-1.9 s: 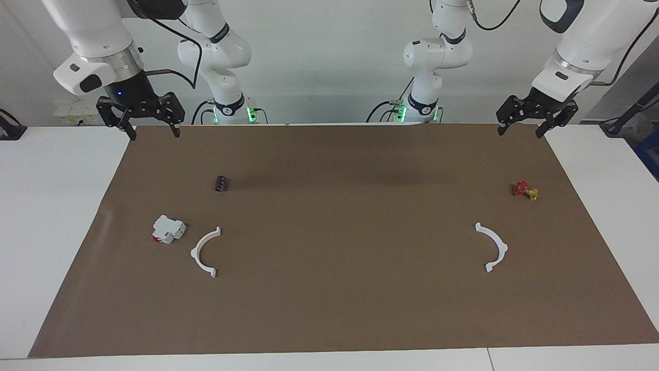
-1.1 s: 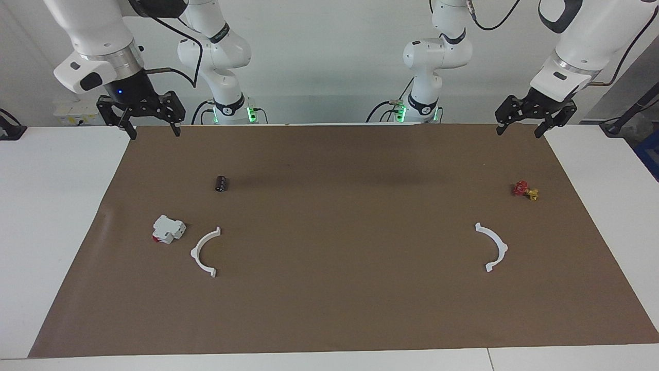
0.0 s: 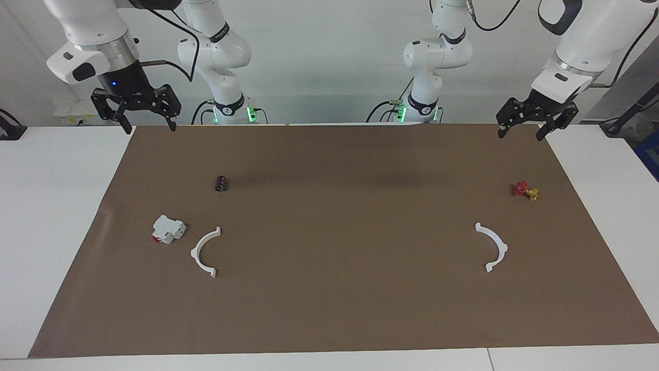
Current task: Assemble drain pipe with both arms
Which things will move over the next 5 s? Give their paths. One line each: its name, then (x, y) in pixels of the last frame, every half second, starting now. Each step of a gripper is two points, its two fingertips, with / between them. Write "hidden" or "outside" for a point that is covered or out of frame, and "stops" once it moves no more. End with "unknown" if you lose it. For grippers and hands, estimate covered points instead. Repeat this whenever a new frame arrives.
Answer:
white half-ring pipe clamp: (204, 251) (204, 251) (204, 251) (204, 251) (204, 251) (203, 250) (208, 246) (232, 245) (264, 247) (303, 248) (335, 247)
robot's left gripper: (504, 135)/(539, 137) (503, 135)/(539, 138) (507, 139)/(544, 141) (508, 143)/(544, 144) (505, 161)/(541, 162) (502, 195)/(535, 195) (494, 216)/(525, 216) (491, 231)/(520, 231) (493, 243)/(519, 242) (495, 248)/(518, 246) (501, 248)/(508, 248)
robot's right gripper: (131, 131)/(172, 128) (144, 162)/(182, 159) (161, 220)/(195, 217) (177, 245)/(201, 243) (187, 246)/(204, 245) (189, 244)/(200, 244) (199, 244)/(201, 244) (218, 246)/(221, 246) (259, 241)/(261, 241) (295, 240)/(297, 240) (336, 240)/(338, 241)

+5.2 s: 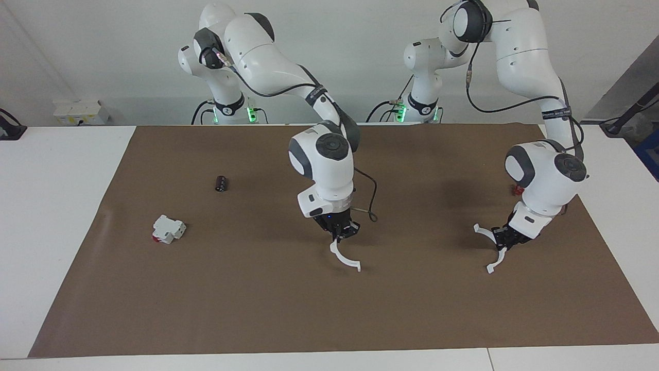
white half-ring pipe clamp: (493, 247) (492, 245) (472, 245) (439, 247) (395, 248) (384, 249) stops
robot's left gripper: (501, 248)/(507, 248) (501, 247)/(507, 247) (475, 249)/(482, 250) (435, 249)/(442, 250) (401, 249)/(407, 250) (390, 253)/(396, 254) stops
robot's right gripper: (344, 236)/(346, 237) (348, 239)/(350, 240) (342, 236)/(357, 243) (332, 232)/(354, 241) (272, 217)/(298, 224) (216, 190)/(247, 195) (203, 176)/(238, 181) (166, 148)/(202, 152) (152, 140)/(186, 144) (123, 143)/(160, 144) (112, 132)/(152, 134)

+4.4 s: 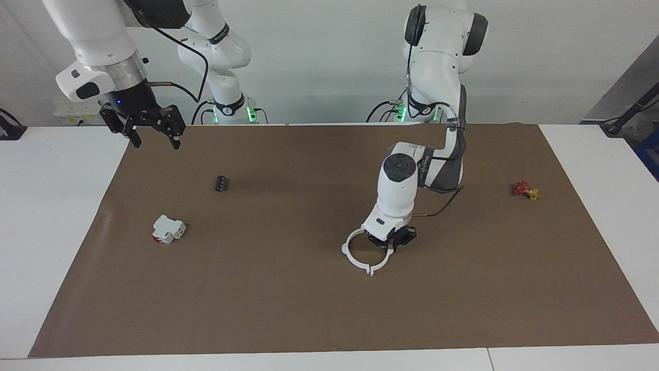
white half-ring pipe clamp: (354, 249) (354, 249) (354, 249) (354, 249) (352, 248) (350, 248) (348, 248) (341, 248) stops
white half-ring pipe clamp: (381, 249) (380, 249) (380, 249) (380, 249) (377, 248) (375, 248) (373, 248) (366, 247) stops
robot's left gripper: (387, 251)/(393, 250) (387, 251)/(393, 250) (386, 251)/(392, 250) (386, 250)/(392, 250) (383, 249)/(389, 249) (381, 249)/(387, 249) (381, 249)/(387, 249) (357, 247)/(377, 246) (359, 245)/(389, 244) (416, 221)/(448, 221) (477, 177)/(512, 179)
robot's right gripper: (128, 144)/(165, 145) (112, 132)/(152, 134) (118, 136)/(158, 138) (124, 138)/(163, 140) (120, 138)/(160, 139) (131, 138)/(169, 138) stops

